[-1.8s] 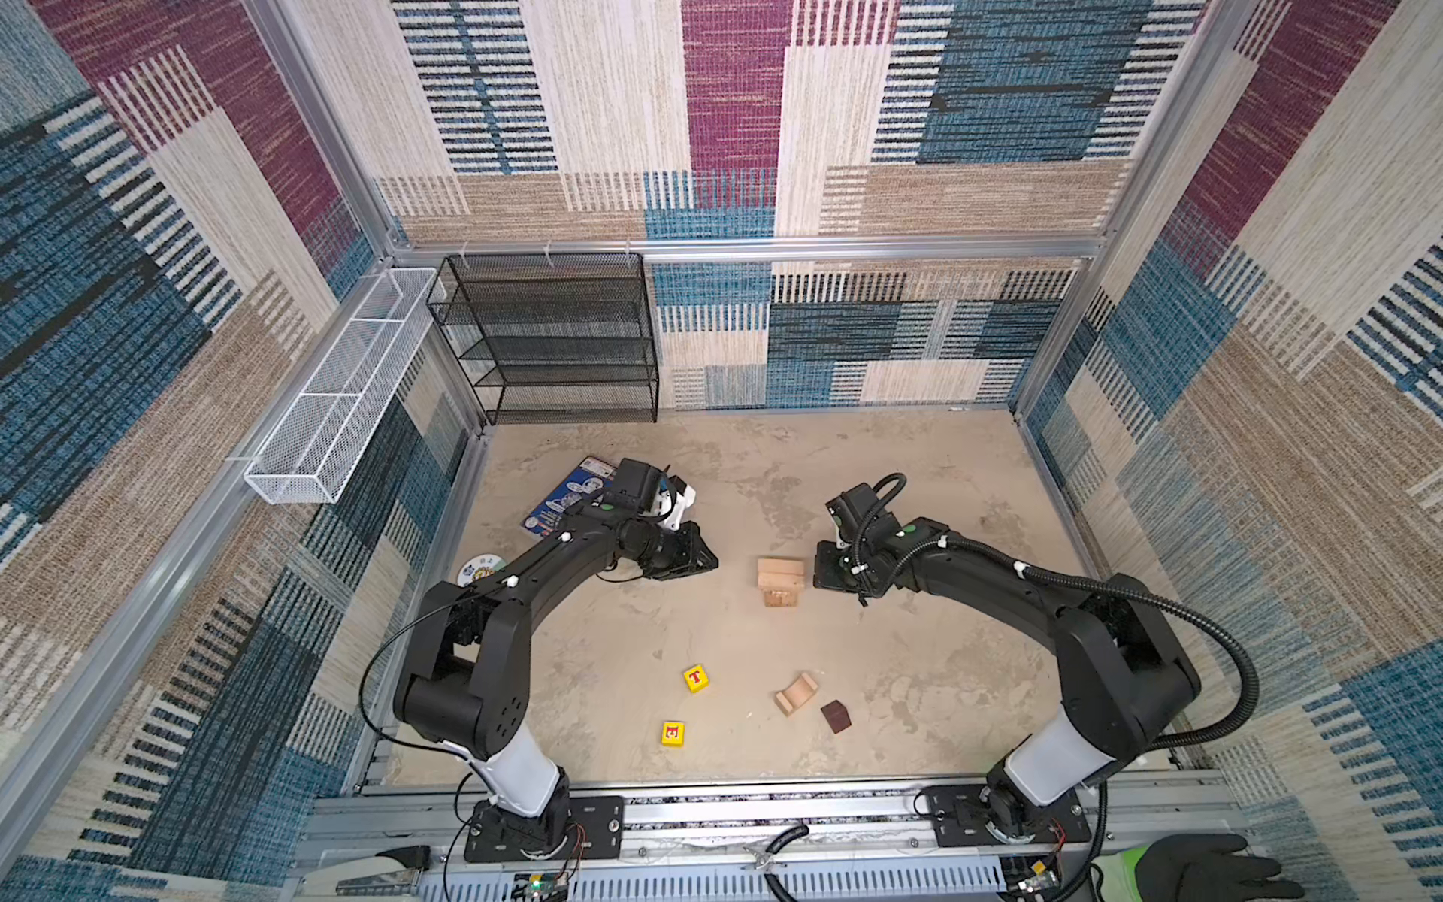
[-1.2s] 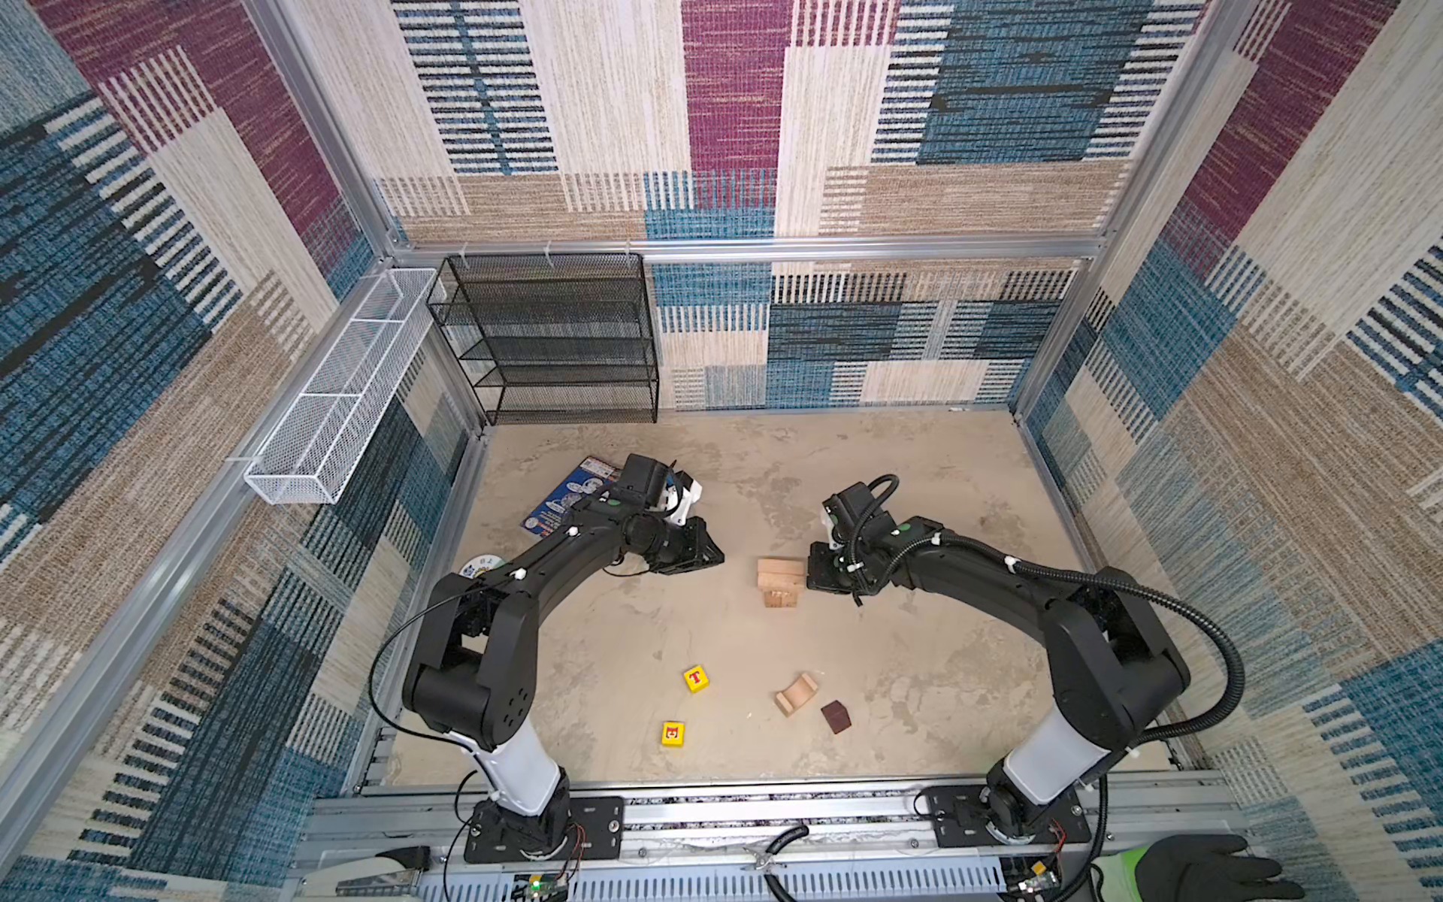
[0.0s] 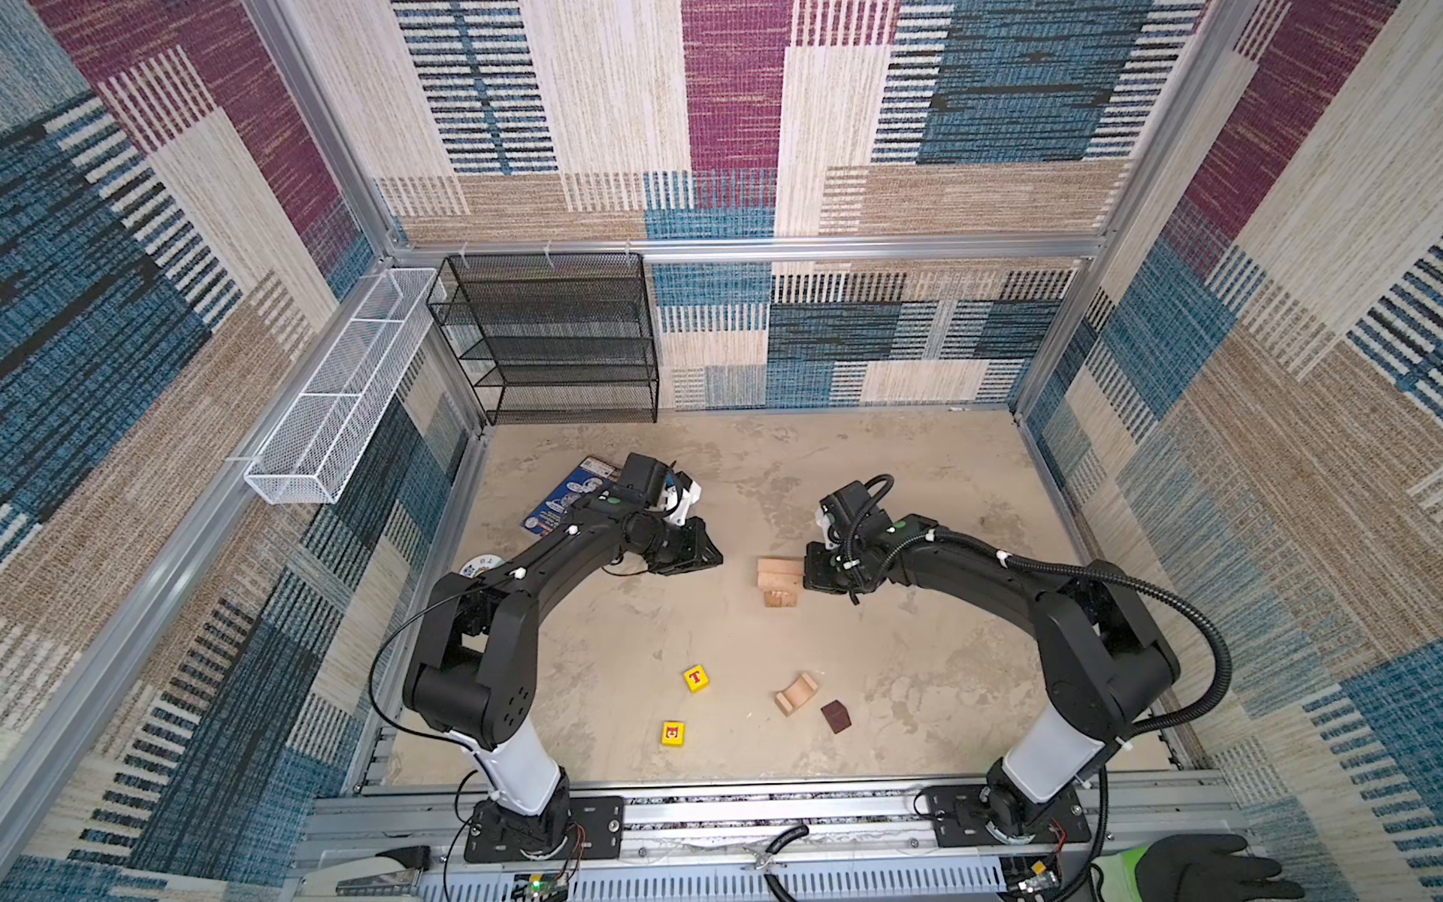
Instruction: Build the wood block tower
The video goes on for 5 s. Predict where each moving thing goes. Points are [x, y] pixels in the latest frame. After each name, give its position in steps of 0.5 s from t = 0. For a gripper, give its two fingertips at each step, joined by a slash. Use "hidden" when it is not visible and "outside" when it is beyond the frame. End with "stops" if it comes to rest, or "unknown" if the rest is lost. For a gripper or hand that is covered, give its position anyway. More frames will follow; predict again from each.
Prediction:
robot's left gripper: [716, 562]/[722, 560] [716, 562]/[722, 560] [712, 550]/[719, 548] [658, 512]/[676, 515] [617, 505]/[643, 512] [634, 512]/[661, 524] [646, 566]/[670, 576] [624, 584]/[650, 591] [598, 584]/[625, 587] stops
robot's right gripper: [807, 580]/[807, 580] [806, 581]/[807, 581] [812, 575]/[813, 575] [822, 579]/[832, 580] [779, 578]/[809, 573] [738, 557]/[763, 534] [729, 638]/[736, 582] [726, 675]/[721, 625] [708, 679]/[702, 640] [695, 690]/[689, 654] [695, 694]/[690, 666]

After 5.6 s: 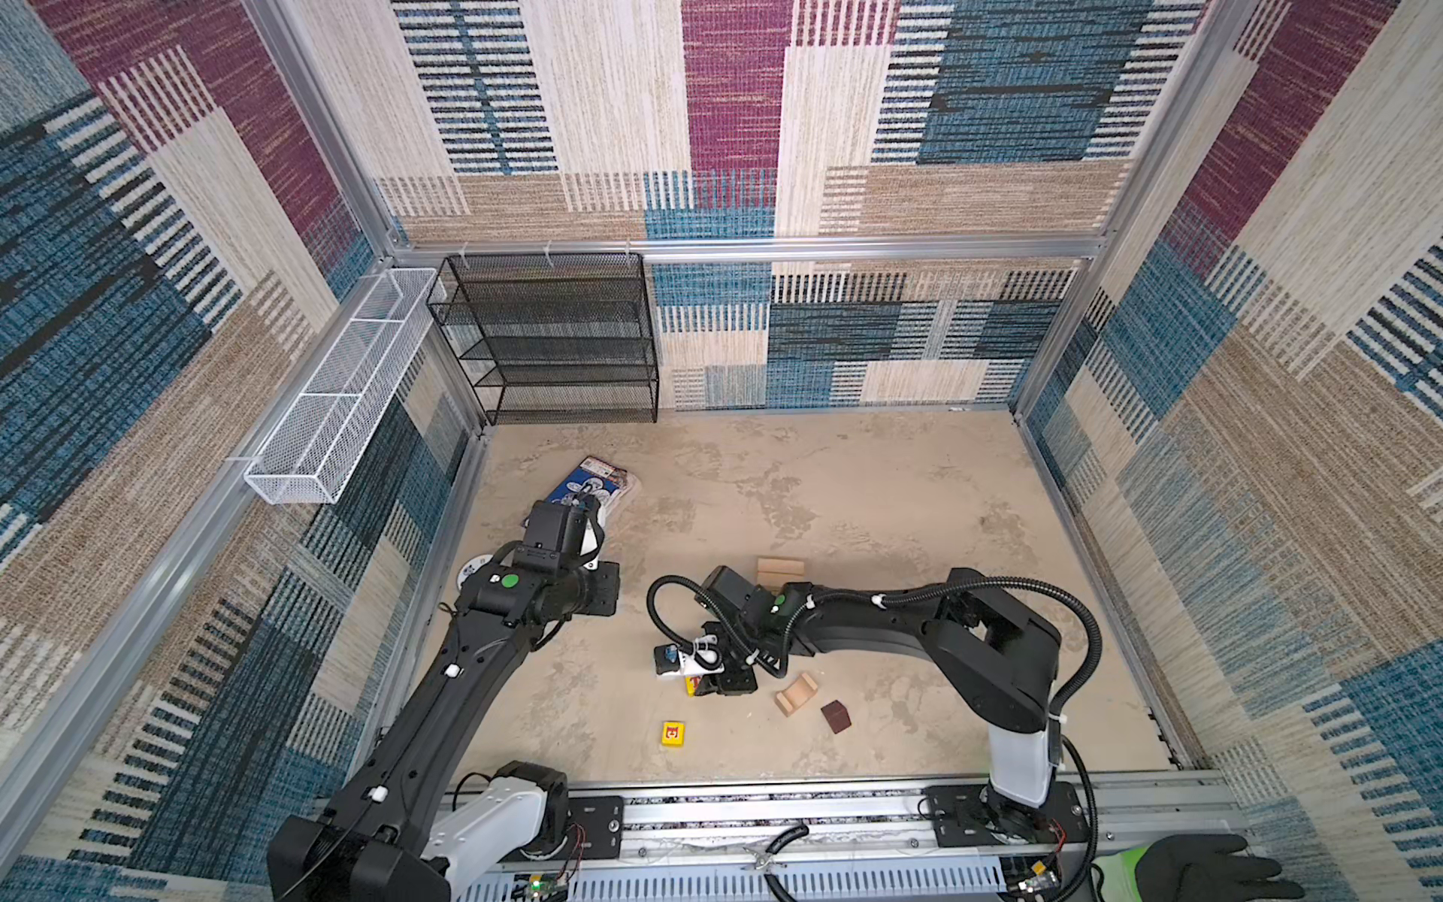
yellow letter T cube: [697, 681] [719, 586] [771, 566] stops
robot's left gripper: [589, 582]/[617, 584] [599, 545]/[626, 548] [675, 471]/[695, 479] [684, 488]/[701, 500] stops
robot's right gripper: [697, 693]/[693, 676] [714, 599]/[716, 581] [768, 575]/[772, 558] [773, 577]/[773, 560] [774, 572]/[775, 555] [772, 576]/[772, 560] [774, 578]/[774, 561] [773, 576]/[773, 558] [772, 575]/[772, 553] stops

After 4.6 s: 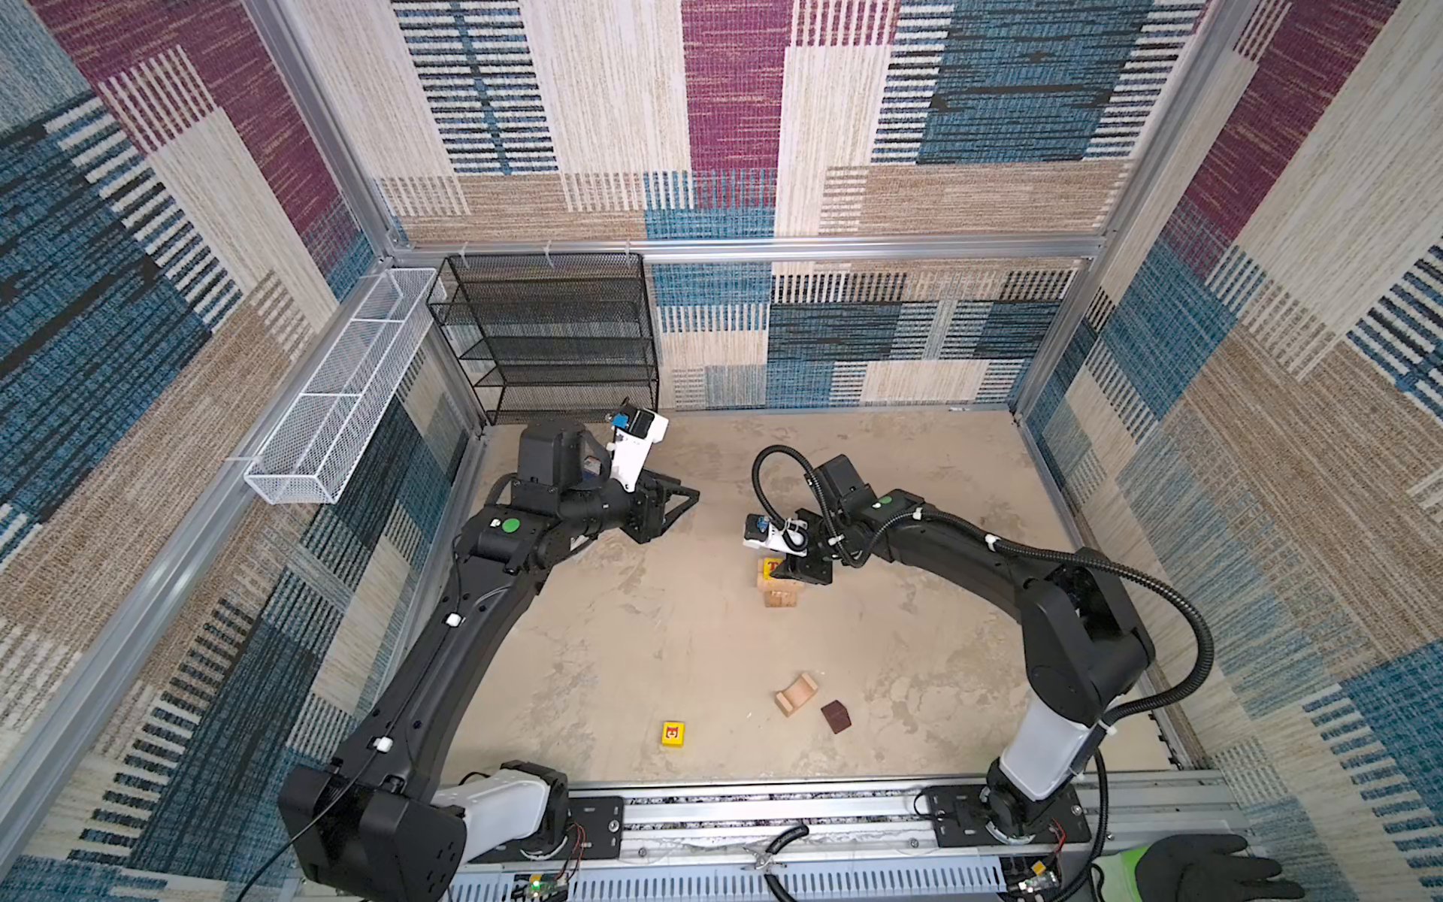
yellow letter E cube: [672, 733] [672, 733] [672, 733] [672, 733] [672, 733] [672, 733] [672, 733] [680, 737] [698, 735] stops
robot's left gripper: [679, 484]/[697, 496] [679, 485]/[697, 497] [649, 477]/[671, 487] [598, 474]/[625, 479] stops
robot's right gripper: [773, 575]/[774, 550] [773, 565]/[775, 539] [721, 649]/[717, 615] [684, 752]/[680, 710] [678, 750]/[676, 711] [672, 747]/[671, 718] [674, 744]/[673, 724] [679, 747]/[678, 727] [699, 743]/[699, 723] stops

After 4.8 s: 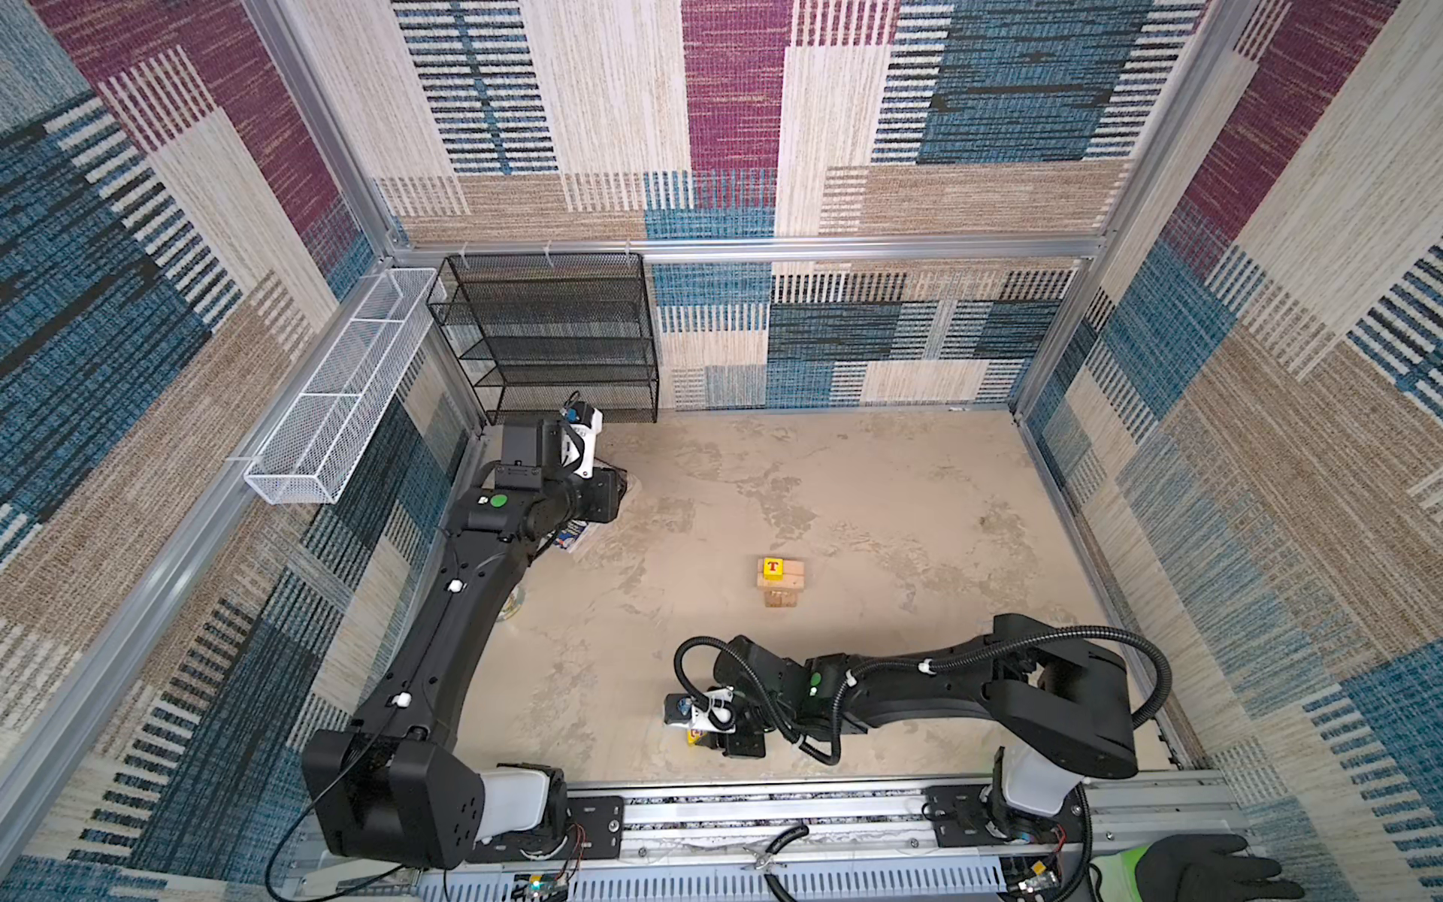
yellow letter E cube: [699, 733] [705, 716] [711, 698] [745, 633] [792, 571] stops
robot's left gripper: [597, 484]/[624, 486] [598, 484]/[625, 486] [599, 484]/[626, 486] [659, 481]/[678, 486] [719, 503]/[727, 515] [748, 548]/[754, 593] [746, 560]/[749, 614] [744, 563]/[745, 619] stops
robot's right gripper: [699, 742]/[698, 718] [701, 748]/[699, 724] [702, 745]/[701, 725] [752, 634]/[755, 614] [801, 576]/[805, 557] stops

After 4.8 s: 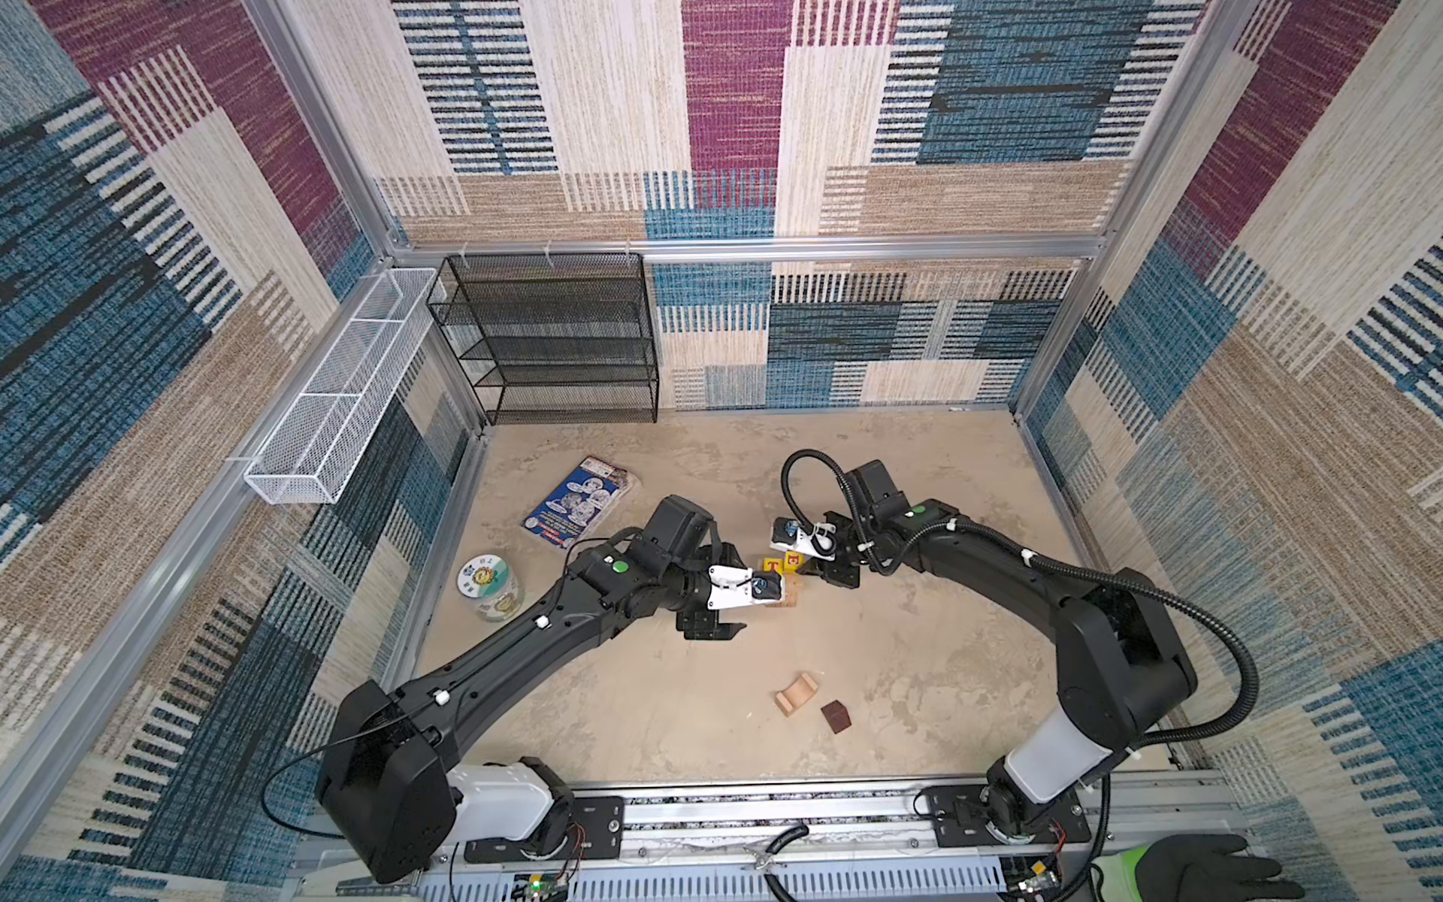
robot's right gripper: [799, 570]/[800, 553] [799, 573]/[801, 557] [799, 576]/[800, 560] [800, 578]/[803, 550] [803, 539]/[810, 522] [824, 545]/[831, 543] [813, 574]/[817, 574] [806, 574]/[809, 574] stops

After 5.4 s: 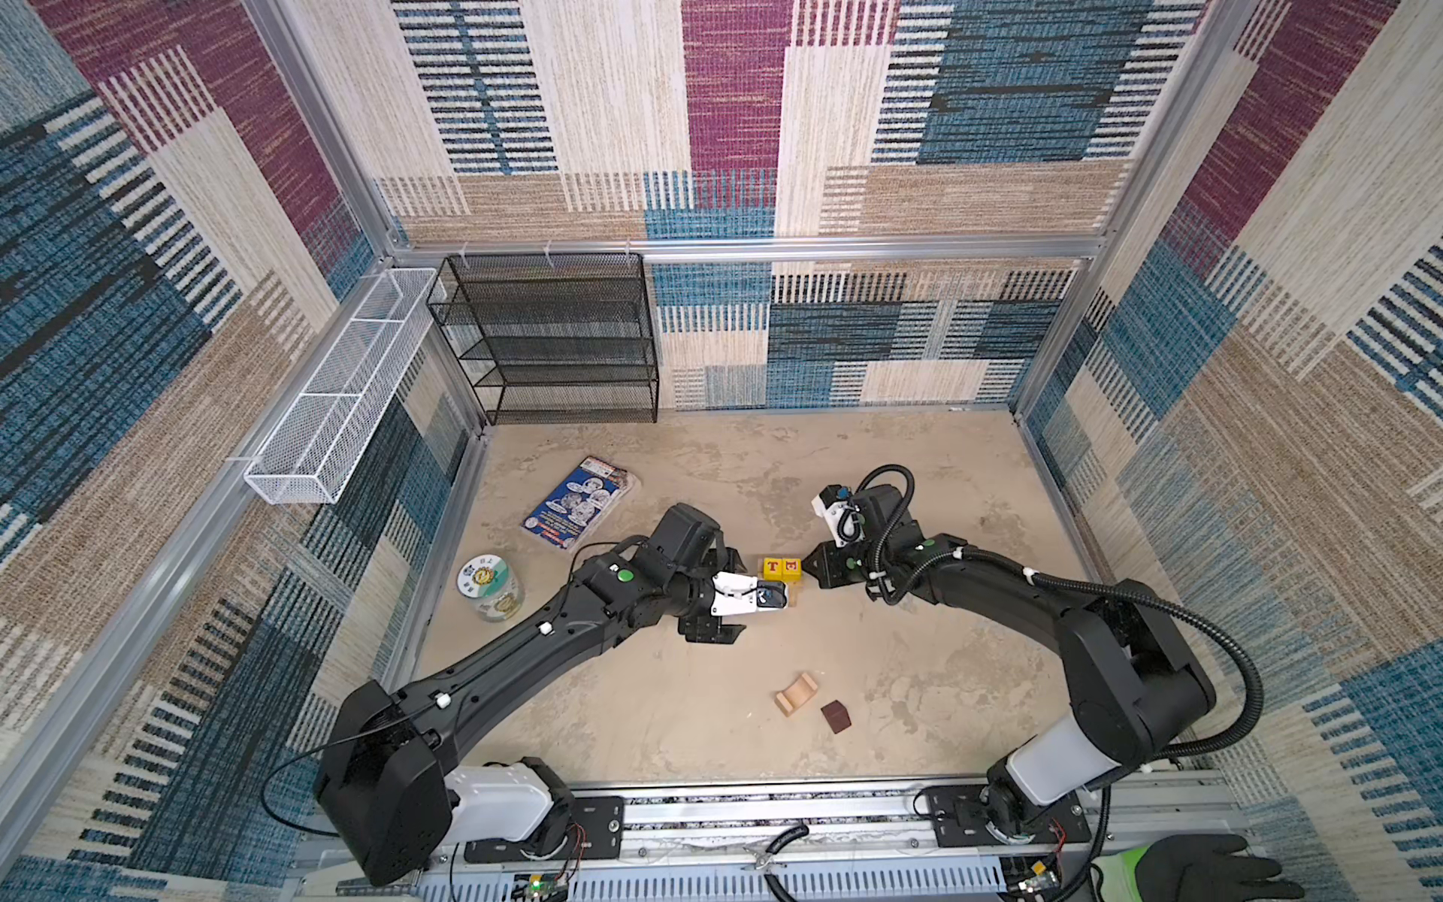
light wooden arch block: [796, 692] [796, 692] [796, 692] [796, 692] [796, 692] [796, 692] [796, 692] [802, 689] [824, 658] [808, 520] [814, 456]
robot's left gripper: [743, 573]/[742, 625] [743, 573]/[741, 626] [745, 574]/[743, 626] [756, 595]/[763, 641] [765, 657]/[783, 697] [772, 667]/[791, 704] [778, 681]/[797, 719] [781, 693]/[790, 712] [792, 671]/[802, 690] [795, 528]/[808, 547] [793, 468]/[802, 484]
robot's right gripper: [802, 566]/[805, 565] [802, 565]/[806, 564] [814, 561]/[818, 560] [825, 539]/[831, 537] [842, 547]/[849, 545] [846, 547]/[854, 544] [849, 548]/[857, 545] [848, 544]/[856, 542] [844, 522]/[851, 519] [864, 444]/[879, 438] [843, 460]/[862, 441]

